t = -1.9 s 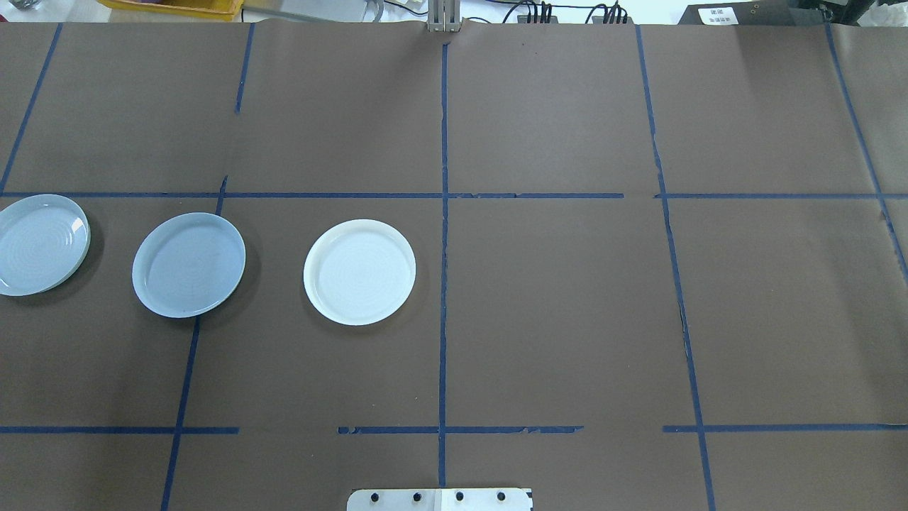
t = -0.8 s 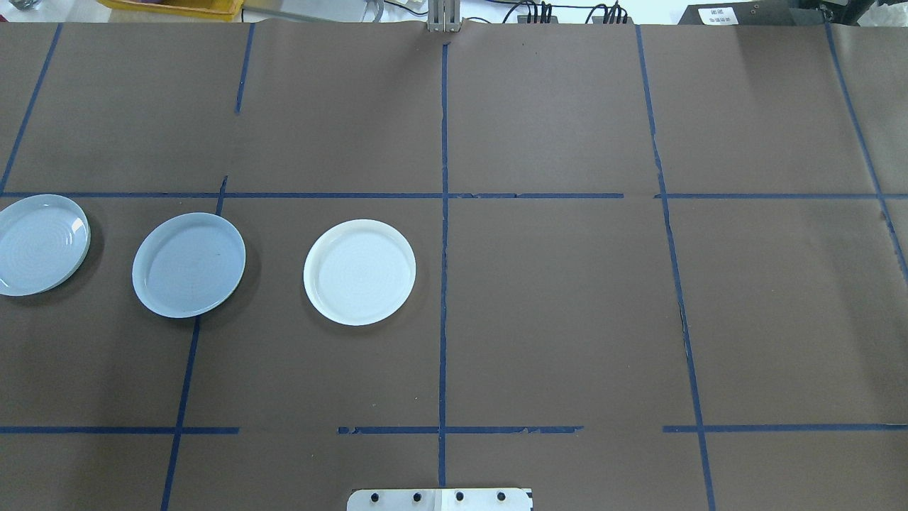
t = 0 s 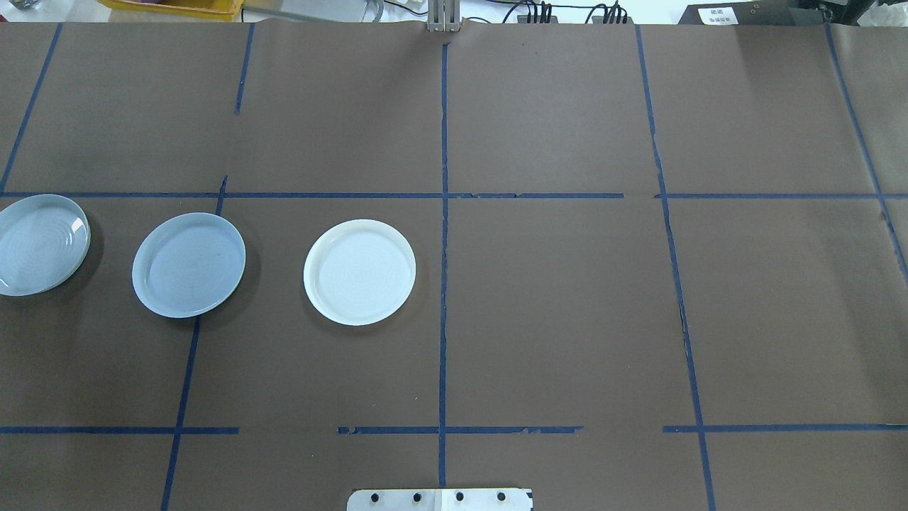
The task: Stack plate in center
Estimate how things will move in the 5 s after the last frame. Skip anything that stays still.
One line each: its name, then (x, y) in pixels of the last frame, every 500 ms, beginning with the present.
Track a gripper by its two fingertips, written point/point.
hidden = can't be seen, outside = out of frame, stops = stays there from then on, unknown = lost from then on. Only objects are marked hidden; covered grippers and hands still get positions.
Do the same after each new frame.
light blue plate: (34, 244) (34, 244) (34, 244) (39, 246) (41, 249) (55, 209) (122, 221) (157, 244) (180, 259) (187, 264) (187, 264)
black gripper: outside (3, 236)/(0, 257) (6, 247)/(0, 259) (3, 255)/(0, 260) outside (13, 216)/(9, 219) (78, 237)/(73, 240) (113, 256)/(108, 260) (131, 263)/(122, 269) (163, 242)/(130, 260) (249, 222)/(211, 246)

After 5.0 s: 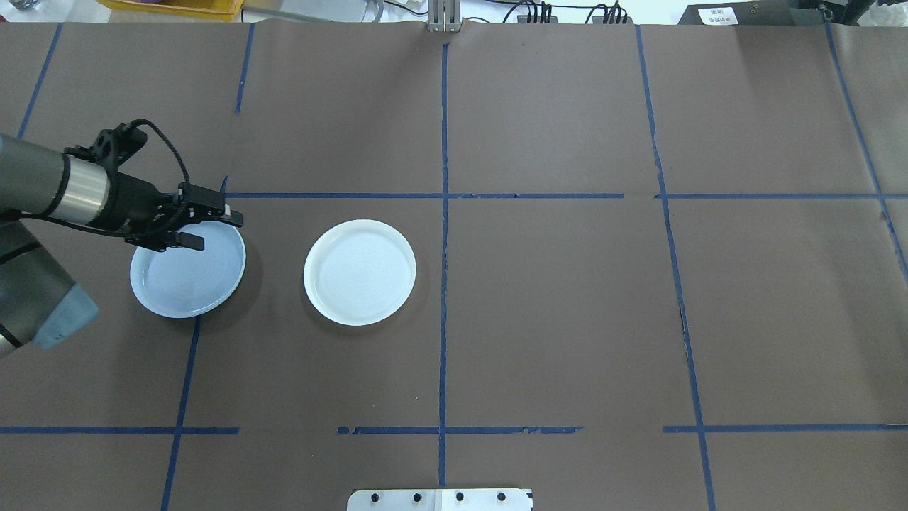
white plate: (359, 271) (359, 271) (359, 271) (360, 271) (361, 280) (313, 264) (231, 243) (193, 243) (180, 250) (172, 260) (184, 262)
black gripper: (243, 220)/(204, 244) (314, 243)/(275, 266) (330, 267)/(294, 287) (322, 283)/(310, 291) (316, 295)/(310, 299) (263, 276)/(259, 280) (181, 249)/(176, 254) (144, 248)/(140, 252) (132, 255)/(127, 259) (124, 263)/(118, 268) (112, 239)/(80, 252)

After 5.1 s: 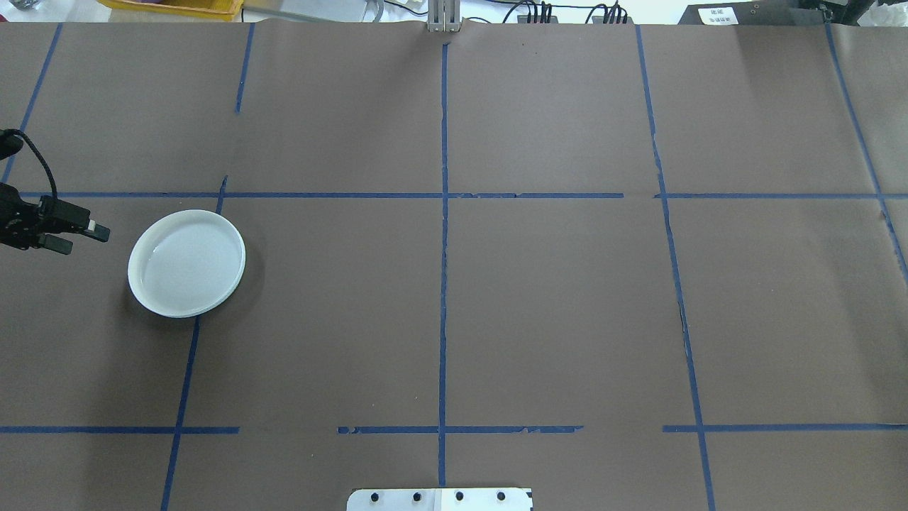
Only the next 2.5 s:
black gripper: (109, 234)/(72, 248) (60, 224)/(20, 233) (4, 210)/(0, 220) outside outside outside

